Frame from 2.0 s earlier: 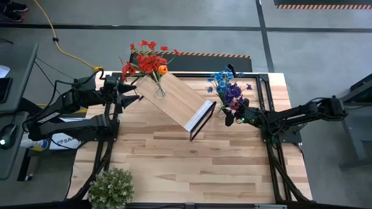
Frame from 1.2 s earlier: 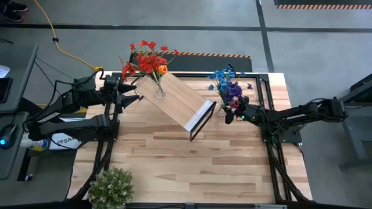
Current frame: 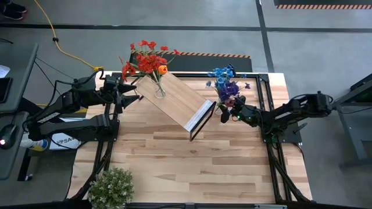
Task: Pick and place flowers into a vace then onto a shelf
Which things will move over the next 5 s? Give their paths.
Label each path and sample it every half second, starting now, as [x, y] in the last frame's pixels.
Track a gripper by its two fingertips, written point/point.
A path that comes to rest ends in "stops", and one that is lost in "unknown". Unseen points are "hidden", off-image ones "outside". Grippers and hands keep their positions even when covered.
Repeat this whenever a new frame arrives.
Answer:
glass vase with blue and purple flowers: [226, 90] [226, 90] [226, 88] [228, 86] [227, 75] [222, 64] [215, 60] [213, 68] [212, 76] [206, 82] [197, 84]
robot's right gripper: [217, 104]/[221, 99] [217, 103]/[222, 99] [217, 102]/[221, 99] [218, 101]/[222, 97] [218, 92]/[222, 88] [219, 77]/[223, 72] [205, 82]/[208, 77] [200, 97]/[202, 90] [199, 97]/[202, 92] [199, 98]/[202, 92] [190, 102]/[192, 96]

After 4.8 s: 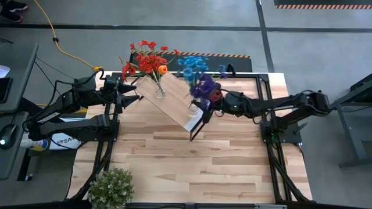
glass vase with blue and purple flowers: [199, 84] [192, 85] stops
robot's left gripper: [137, 87]/[140, 96] [137, 87]/[140, 97] [137, 88]/[140, 98] [137, 88]/[140, 98] [137, 88]/[140, 98] [137, 88]/[140, 98] [136, 88]/[140, 97] [137, 91]/[139, 100] [135, 100]/[136, 109] [118, 98]/[115, 111] [127, 100]/[125, 113]
robot's right gripper: [193, 100]/[196, 94] [189, 102]/[192, 96] [190, 103]/[192, 97] [189, 105]/[192, 98] [189, 107]/[193, 98] [195, 105]/[198, 96] [203, 105]/[206, 96] [218, 101]/[222, 91] [241, 94]/[246, 85] [258, 95]/[262, 87] [255, 98]/[258, 91]

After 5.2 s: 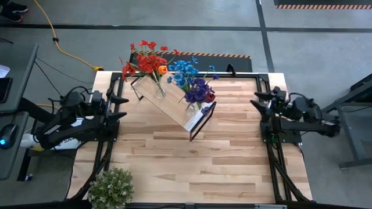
robot's left gripper: [129, 101]/[127, 114] [137, 102]/[135, 115] [143, 106]/[141, 120] [147, 111]/[145, 124] [147, 114]/[146, 127] [147, 125]/[143, 138] stops
robot's right gripper: [252, 100]/[255, 93] [242, 102]/[245, 96] [238, 104]/[241, 98] [238, 104]/[241, 98] [237, 106]/[241, 100] [234, 119]/[235, 111] stops

